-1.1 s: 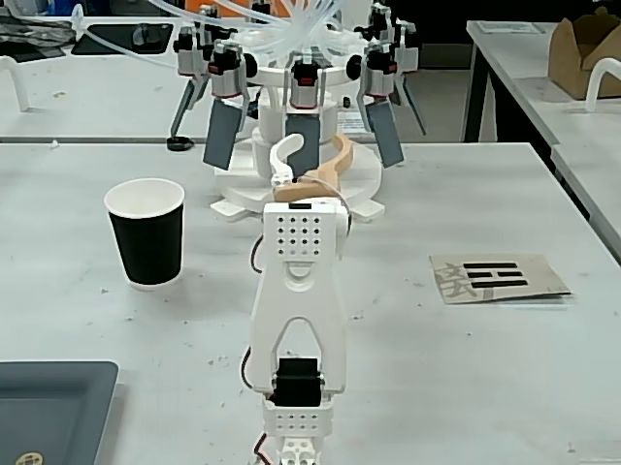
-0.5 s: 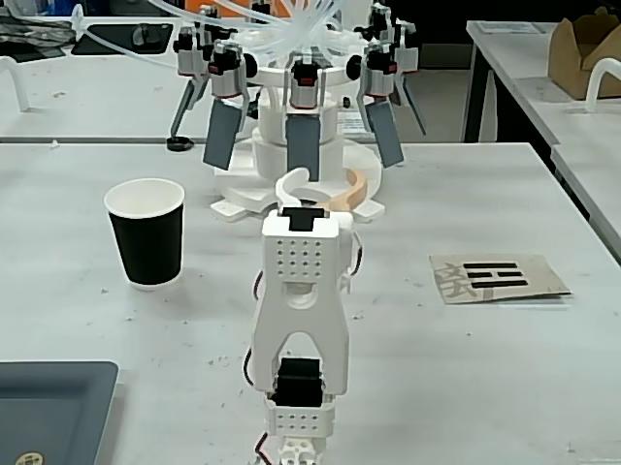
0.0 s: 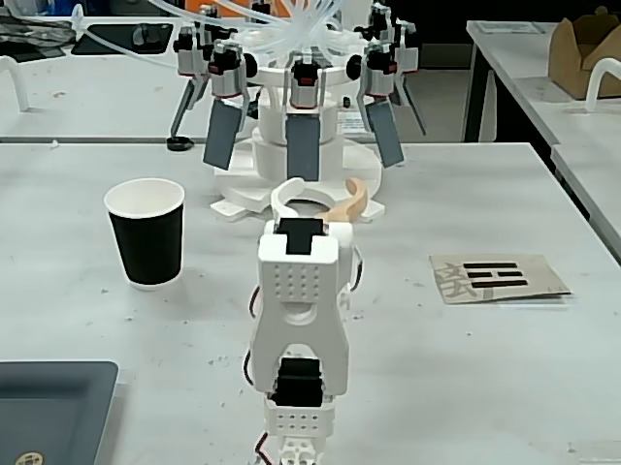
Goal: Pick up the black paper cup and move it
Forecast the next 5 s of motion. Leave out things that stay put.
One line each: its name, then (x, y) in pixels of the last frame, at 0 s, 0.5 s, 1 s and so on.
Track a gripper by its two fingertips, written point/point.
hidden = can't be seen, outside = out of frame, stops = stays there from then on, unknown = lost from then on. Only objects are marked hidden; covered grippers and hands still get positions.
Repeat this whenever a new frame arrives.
white and tan robot gripper: (300, 183)/(351, 182) (286, 193)/(350, 194) (244, 198)/(338, 194) (180, 222)/(296, 201) (148, 231)/(264, 200) (114, 240)/(229, 200) (90, 237)/(203, 196) (75, 233)/(188, 194) (75, 228)/(181, 195) (92, 221)/(180, 195) (111, 214)/(180, 195)

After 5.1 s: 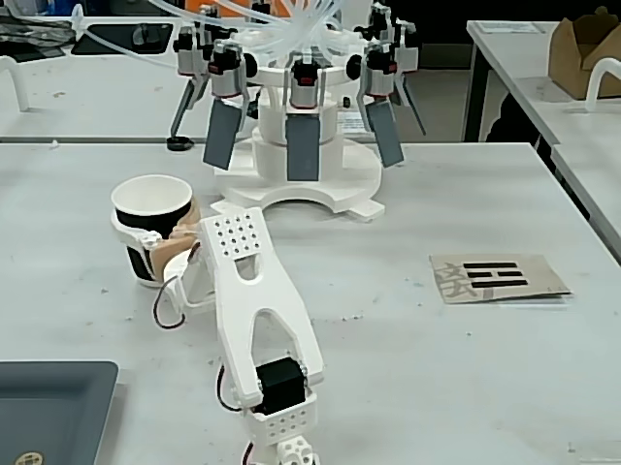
black paper cup: (153, 227) (157, 222) (168, 212) (187, 205) (216, 205) (250, 207) (284, 208) (302, 196) (305, 175) (307, 170) (307, 170)
white and tan robot gripper: (115, 212)/(180, 195) (120, 207)/(182, 189) (130, 198)/(193, 181) (149, 192)/(214, 175) (179, 192)/(246, 172) (216, 190)/(284, 177) (255, 187)/(322, 181) (276, 173)/(339, 172) (282, 152)/(341, 152) (283, 147)/(342, 146) (283, 147)/(342, 146)

